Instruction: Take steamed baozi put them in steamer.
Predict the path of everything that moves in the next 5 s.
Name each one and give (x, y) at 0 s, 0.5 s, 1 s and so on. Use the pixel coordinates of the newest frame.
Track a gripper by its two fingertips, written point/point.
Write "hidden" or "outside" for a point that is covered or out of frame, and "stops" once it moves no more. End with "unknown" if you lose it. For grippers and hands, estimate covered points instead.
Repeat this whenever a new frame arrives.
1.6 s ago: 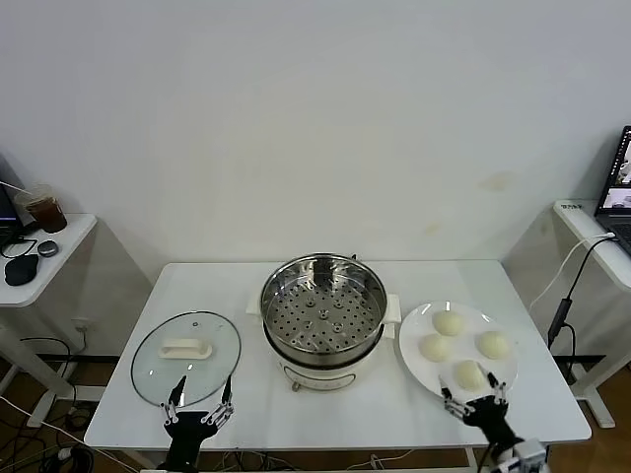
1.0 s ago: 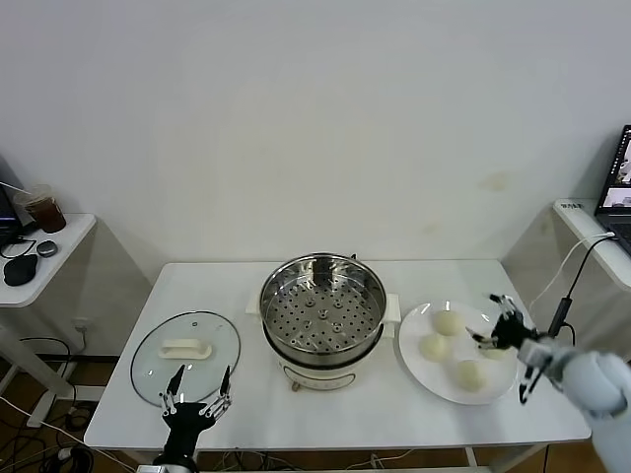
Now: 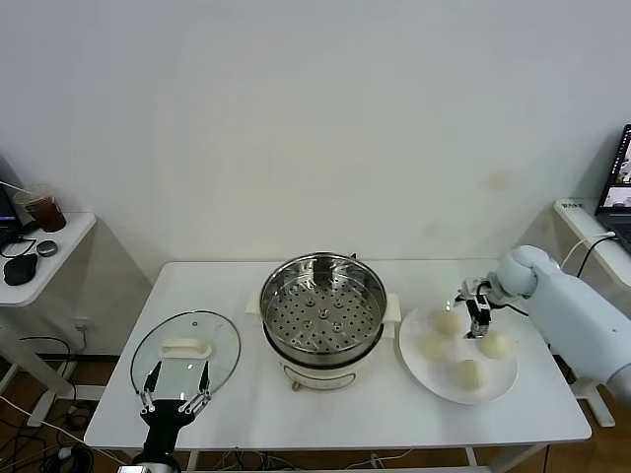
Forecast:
white baozi: (449, 323) (449, 323) (449, 323) (433, 296) (413, 261) (387, 247) (353, 265) (318, 283) stops
robot's left gripper: (160, 362)/(205, 362) (154, 360)/(200, 361) (152, 360)/(198, 360) (150, 359)/(197, 360) (153, 355)/(199, 356) (145, 354)/(192, 355) (132, 355)/(181, 355) (127, 357)/(176, 356) (127, 356)/(176, 355) (125, 350)/(175, 349) (130, 349)/(179, 349)
robot's right gripper: (453, 308)/(462, 339) (448, 307)/(456, 336) (444, 312)/(450, 336) (446, 307)/(451, 325) (418, 244)/(426, 264) (335, 247)/(351, 265) (307, 275)/(328, 285) (308, 285)/(332, 290) (303, 280)/(336, 288) (352, 245)/(380, 271) (434, 279)/(450, 313)

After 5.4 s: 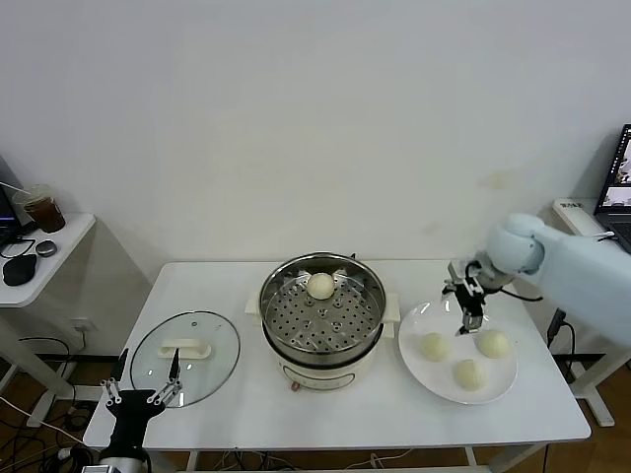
white baozi: (435, 347) (435, 347) (436, 345) (437, 325) (410, 293) (334, 283) (297, 301) (288, 308) stops
robot's left gripper: (126, 349)/(175, 350) (118, 349)/(168, 349) (117, 351)/(167, 350) (117, 348)/(167, 347) (122, 340)/(172, 341) (111, 338)/(161, 337) (107, 340)/(157, 338) (105, 339)/(156, 337) (107, 334)/(158, 334) (119, 338)/(169, 338) (115, 342)/(166, 342)
robot's right gripper: (443, 309)/(455, 342) (431, 326)/(442, 358) (430, 334)/(438, 357) (438, 317)/(445, 335) (402, 253)/(408, 273) (320, 272)/(324, 293) (292, 296)/(294, 317) (287, 295)/(289, 321) (317, 267)/(325, 301) (423, 285)/(439, 320) (469, 335)/(485, 371)

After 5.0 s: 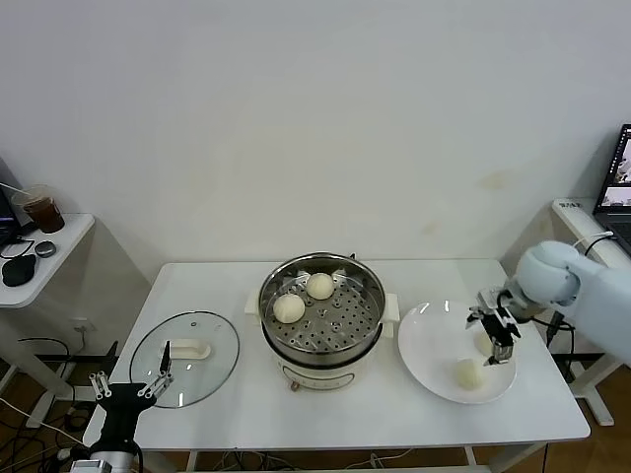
white baozi: (470, 374) (470, 374) (462, 350) (451, 320) (441, 290) (350, 280) (320, 326) (324, 338) stops
robot's left gripper: (115, 342)/(166, 342) (111, 344)/(162, 344) (110, 344)/(161, 344) (112, 342)/(163, 342) (111, 338)/(162, 338) (104, 339)/(156, 338) (98, 340)/(150, 338) (98, 340)/(150, 338) (98, 337)/(150, 336) (108, 333)/(159, 333) (114, 335)/(164, 336)
robot's right gripper: (469, 335)/(485, 371) (469, 354)/(483, 389) (461, 361)/(469, 387) (464, 351)/(470, 368) (423, 273)/(432, 290) (332, 285)/(348, 298) (311, 329)/(332, 334) (311, 341)/(338, 344) (319, 293)/(356, 306) (415, 258)/(436, 290) (481, 296)/(494, 329)

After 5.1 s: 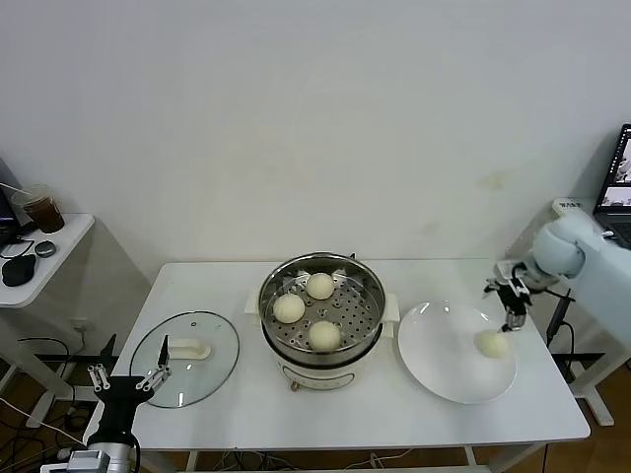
white baozi: (494, 344) (493, 342) (492, 340) (492, 330) (443, 277) (377, 278) (357, 296) (351, 307) stops
robot's left gripper: (114, 335)/(164, 336) (110, 336)/(161, 336) (111, 336)/(161, 336) (109, 334)/(160, 334) (119, 328)/(168, 329) (114, 327)/(164, 327) (108, 325)/(159, 325) (106, 326)/(156, 325) (109, 325)/(159, 325) (113, 328)/(163, 328) (129, 331)/(178, 334)
robot's right gripper: (486, 303)/(499, 336) (493, 322)/(506, 354) (485, 329)/(494, 353) (488, 327)/(493, 342) (437, 264)/(442, 280) (367, 269)/(371, 286) (351, 293)/(355, 310) (349, 293)/(353, 317) (346, 267)/(347, 304) (346, 250)/(330, 287) (418, 251)/(383, 276)

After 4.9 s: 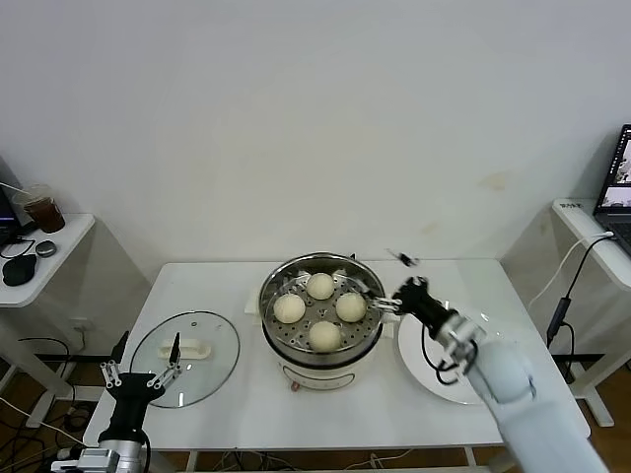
glass lid with white handle: (185, 359) (185, 359) (185, 359) (185, 359) (185, 359) (181, 357) (173, 354) (156, 326) (210, 302) (290, 297) (313, 300)
robot's left gripper: (126, 332)/(175, 334) (137, 330)/(179, 346) (177, 344)/(189, 368) (180, 331)/(184, 354) (174, 319)/(177, 342) (179, 322)/(181, 335) (172, 324)/(173, 327) (138, 294)/(140, 296) (187, 265)/(189, 269) (274, 255)/(275, 259) (303, 257)/(303, 261)
robot's right gripper: (396, 247)/(365, 276) (506, 299)/(461, 308) (555, 354)/(505, 352) (546, 375)/(498, 373) (525, 381)/(480, 381) (514, 383)/(470, 384) (503, 384)/(460, 387) (487, 385)/(445, 391) (479, 382)/(437, 389) (472, 378)/(431, 385) (464, 378)/(424, 386)

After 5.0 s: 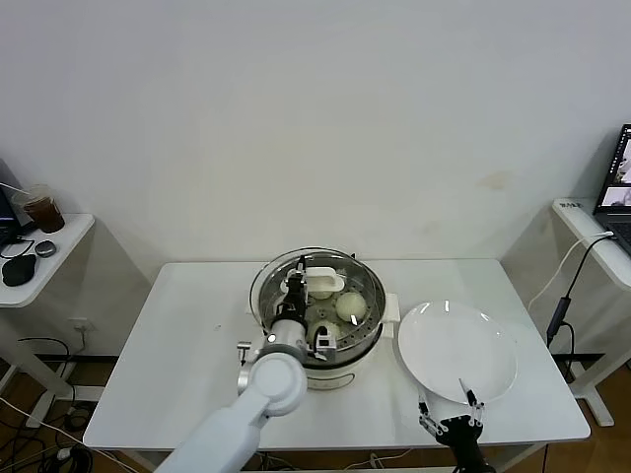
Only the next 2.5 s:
robot's left gripper: (303, 257)/(303, 261) (316, 262)/(317, 265) (313, 263)/(313, 266) (316, 262)/(317, 269) (308, 266)/(322, 290) (236, 320)/(280, 337)

